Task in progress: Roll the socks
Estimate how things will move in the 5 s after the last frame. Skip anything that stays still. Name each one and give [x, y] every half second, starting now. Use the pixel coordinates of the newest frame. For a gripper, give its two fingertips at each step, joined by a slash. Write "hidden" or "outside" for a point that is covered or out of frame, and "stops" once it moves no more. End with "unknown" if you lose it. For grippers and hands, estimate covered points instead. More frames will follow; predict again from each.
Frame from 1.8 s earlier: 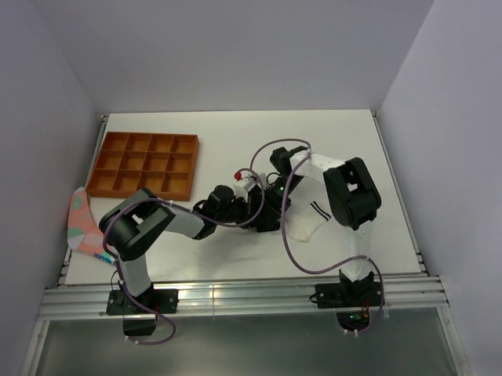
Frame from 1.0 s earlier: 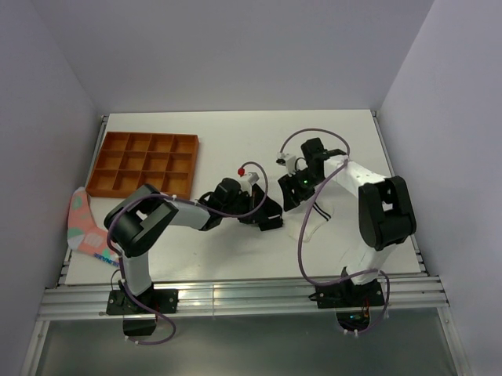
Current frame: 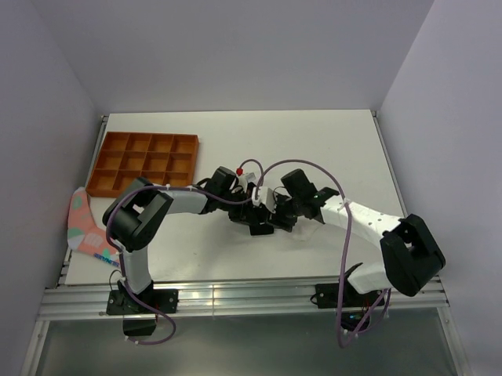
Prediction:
robot's left gripper: [258, 226]/[258, 226] [257, 228]/[257, 228] [257, 228]/[257, 228] [256, 229]/[257, 228] [252, 227]/[254, 226] [243, 225]/[248, 225] [245, 220]/[252, 223] [250, 218]/[257, 223] [252, 224]/[259, 229] [258, 228]/[258, 228] [260, 228]/[260, 228]
robot's right gripper: [274, 226]/[276, 211] [267, 235]/[266, 219] [265, 235]/[265, 225] [266, 233]/[265, 230] [268, 231]/[268, 228] [267, 231]/[267, 228] [263, 229]/[264, 227] [264, 230]/[265, 229] [264, 230]/[265, 228] [265, 230]/[266, 229] [265, 225]/[268, 219]

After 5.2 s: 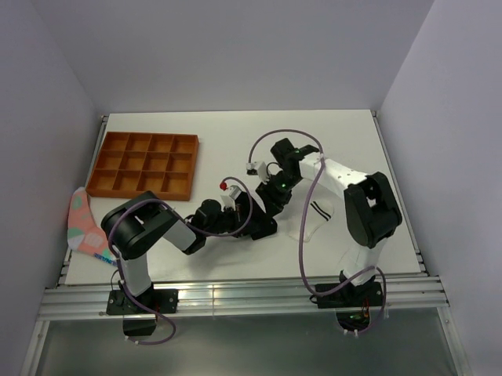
robot's left gripper: [259, 228]/[259, 228] [258, 228]/[258, 228] [261, 228]/[261, 228] [261, 235]/[261, 235] [261, 239]/[261, 239] [260, 240]/[260, 240] [258, 242]/[258, 242] [258, 240]/[259, 240] [255, 235]/[259, 235] [246, 222]/[250, 222] [252, 216]/[254, 215]
robot's right gripper: [268, 217]/[272, 210] [277, 223]/[281, 214] [279, 226]/[281, 212] [279, 243]/[278, 229] [274, 247]/[272, 233] [273, 250]/[269, 236] [270, 246]/[267, 235] [269, 243]/[268, 239] stops

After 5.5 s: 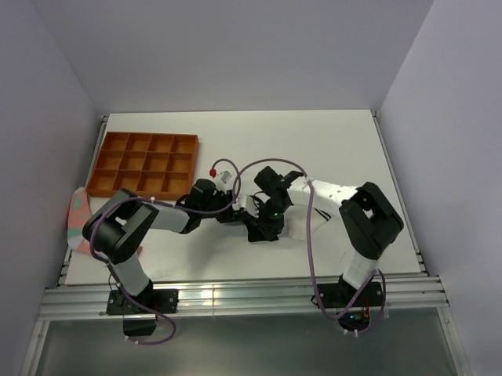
robot's left gripper: [244, 217]/[250, 216] [237, 224]/[242, 225] [245, 226]/[251, 229] [247, 227]/[254, 232] [250, 227]/[258, 232] [257, 231]/[257, 231] [259, 232]/[259, 232] stops
robot's right gripper: [267, 238]/[267, 234] [265, 240]/[265, 238] [264, 238]/[264, 236] [264, 237]/[264, 236] [264, 237]/[265, 236] [263, 237]/[265, 236] [265, 235]/[269, 229] [275, 226]/[280, 217] [282, 230]/[284, 217] [275, 247]/[273, 231] [273, 249]/[271, 232]

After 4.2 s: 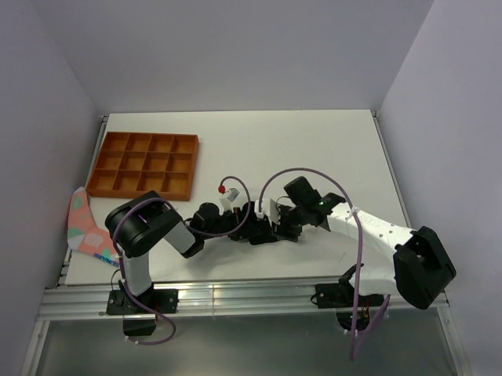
robot's left gripper: [260, 233]/[260, 233] [261, 234]/[261, 234] [261, 235]/[261, 235] [261, 235]/[261, 235] [261, 235]/[261, 235] [260, 235]/[260, 235] [258, 235]/[259, 235] [249, 232]/[253, 231] [234, 229]/[239, 228] [234, 233]/[240, 234] [245, 219]/[252, 223]
robot's right gripper: [278, 239]/[279, 224] [273, 248]/[271, 231] [273, 248]/[270, 231] [272, 243]/[269, 227] [271, 247]/[268, 231] [268, 245]/[265, 231] [266, 242]/[264, 235] [265, 243]/[263, 237] [264, 239]/[263, 233] stops

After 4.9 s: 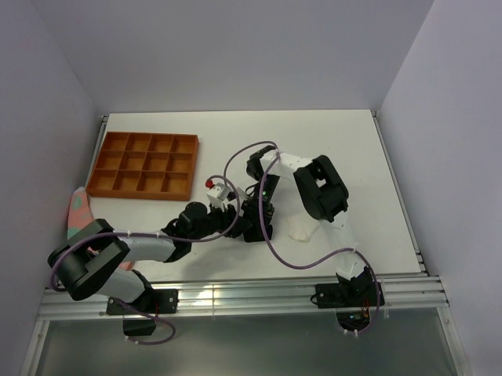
robot's left gripper: [244, 219]/[251, 223] [249, 226]/[256, 231] [253, 229]/[257, 232] [256, 230]/[257, 231] [259, 229]/[260, 229] [258, 228]/[259, 228] [257, 228]/[258, 228] [256, 228]/[257, 228] [256, 228]/[257, 228] [257, 227]/[258, 228] [260, 233]/[261, 233]
robot's right gripper: [261, 237]/[261, 234] [261, 237]/[261, 234] [262, 236]/[263, 234] [262, 237]/[264, 234] [267, 230]/[270, 223] [279, 226]/[282, 215] [280, 229]/[282, 212] [272, 242]/[270, 224] [268, 238]/[266, 221] [267, 233]/[266, 224] [269, 241]/[269, 235]

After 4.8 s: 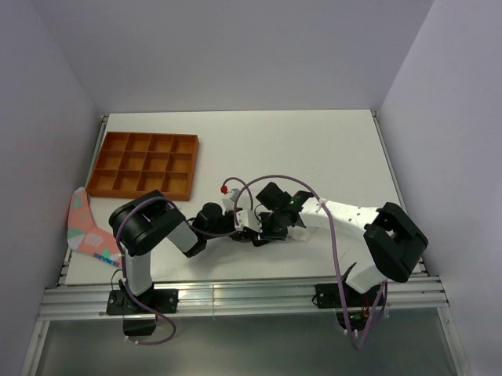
robot's left gripper: [260, 232]/[261, 232] [254, 231]/[257, 232] [245, 232]/[251, 232] [235, 233]/[243, 233] [233, 226]/[242, 229] [239, 229]/[249, 234] [247, 231]/[248, 231] [249, 230]/[249, 230] [252, 228]/[252, 228] stops
robot's right gripper: [269, 240]/[268, 233] [266, 240]/[266, 235] [260, 241]/[260, 237] [258, 240]/[259, 237] [258, 239]/[260, 237] [259, 238]/[260, 237] [260, 238]/[262, 237] [260, 238]/[264, 234] [264, 232]/[269, 224] [269, 225]/[275, 214] [279, 226]/[284, 212]

